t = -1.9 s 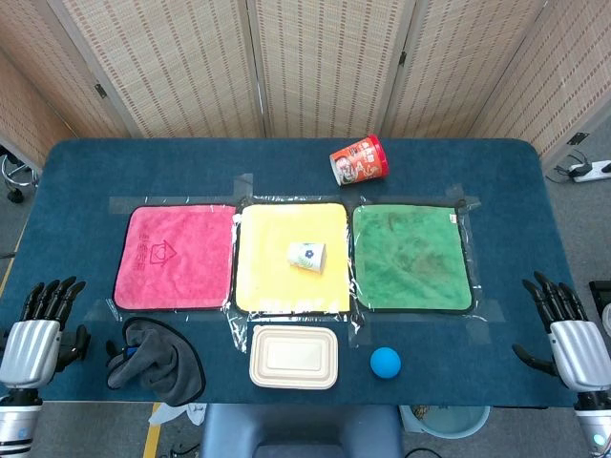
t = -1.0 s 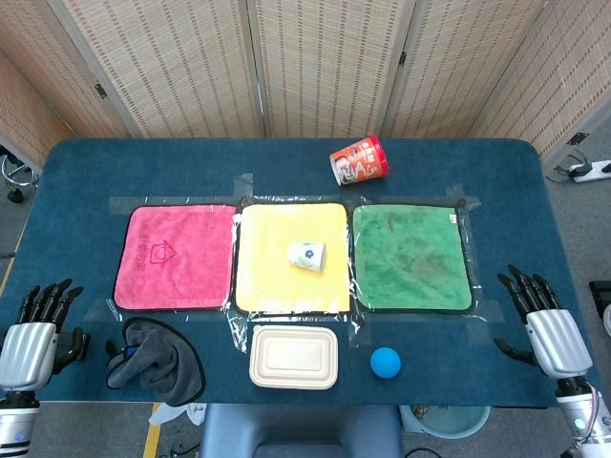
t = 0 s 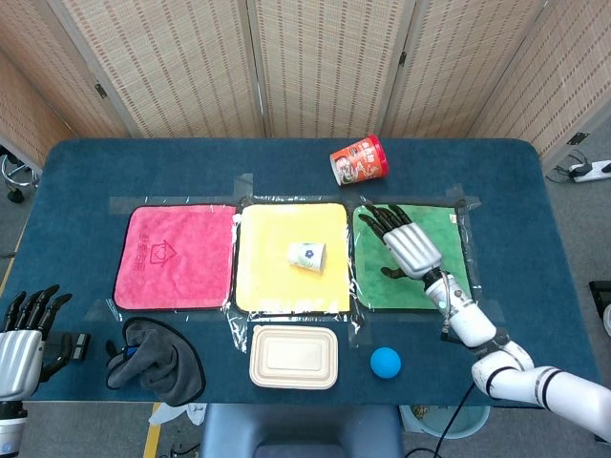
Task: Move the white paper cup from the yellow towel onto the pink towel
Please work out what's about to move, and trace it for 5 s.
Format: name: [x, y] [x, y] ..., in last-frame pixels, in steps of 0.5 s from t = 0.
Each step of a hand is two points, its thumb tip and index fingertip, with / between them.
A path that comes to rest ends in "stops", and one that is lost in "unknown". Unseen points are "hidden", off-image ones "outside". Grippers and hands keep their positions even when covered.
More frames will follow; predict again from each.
white paper cup: [306, 256] [306, 256] [304, 257] [290, 262] [277, 265] [278, 264] [266, 262] [268, 266] [278, 272] stops
left robot hand: [67, 335]/[72, 295] [63, 335]/[68, 296] [60, 335]/[65, 296] [58, 337]/[62, 298] [58, 339]/[63, 300] [62, 341]/[66, 301] [57, 345]/[61, 304] [65, 335]/[71, 296] [93, 317]/[105, 281] [152, 292]/[177, 265] [228, 286]/[260, 269]
right robot hand: [381, 269]/[359, 216] [350, 262]/[324, 213] [319, 259]/[288, 211] [285, 254]/[251, 207] [281, 251]/[248, 204] [305, 254]/[274, 210] [284, 259]/[252, 216] [289, 251]/[255, 207] [334, 245]/[303, 197] [433, 261]/[412, 203] [468, 283]/[453, 224]

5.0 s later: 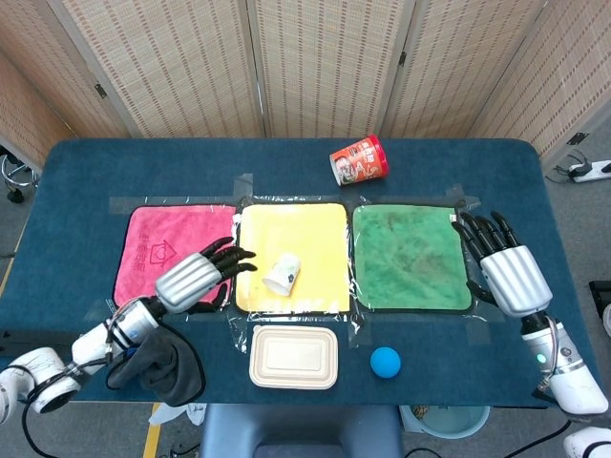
white paper cup: [282, 275] hidden hidden hidden hidden [240, 269] [226, 265] hidden hidden [200, 268] [195, 269]
left robot hand: [224, 285]/[257, 268] [276, 290]/[305, 281] [289, 286]/[310, 278] [289, 289]/[306, 282] [279, 288]/[289, 282] [238, 271]/[248, 262] [224, 258]/[236, 247] [244, 274]/[258, 264] [233, 282]/[244, 272] [210, 274]/[219, 263] [204, 268]/[213, 260]
right robot hand: [468, 282]/[453, 223] [471, 289]/[456, 229] [475, 290]/[462, 230] [479, 292]/[466, 232] [481, 292]/[472, 230] [485, 291]/[477, 228] stops

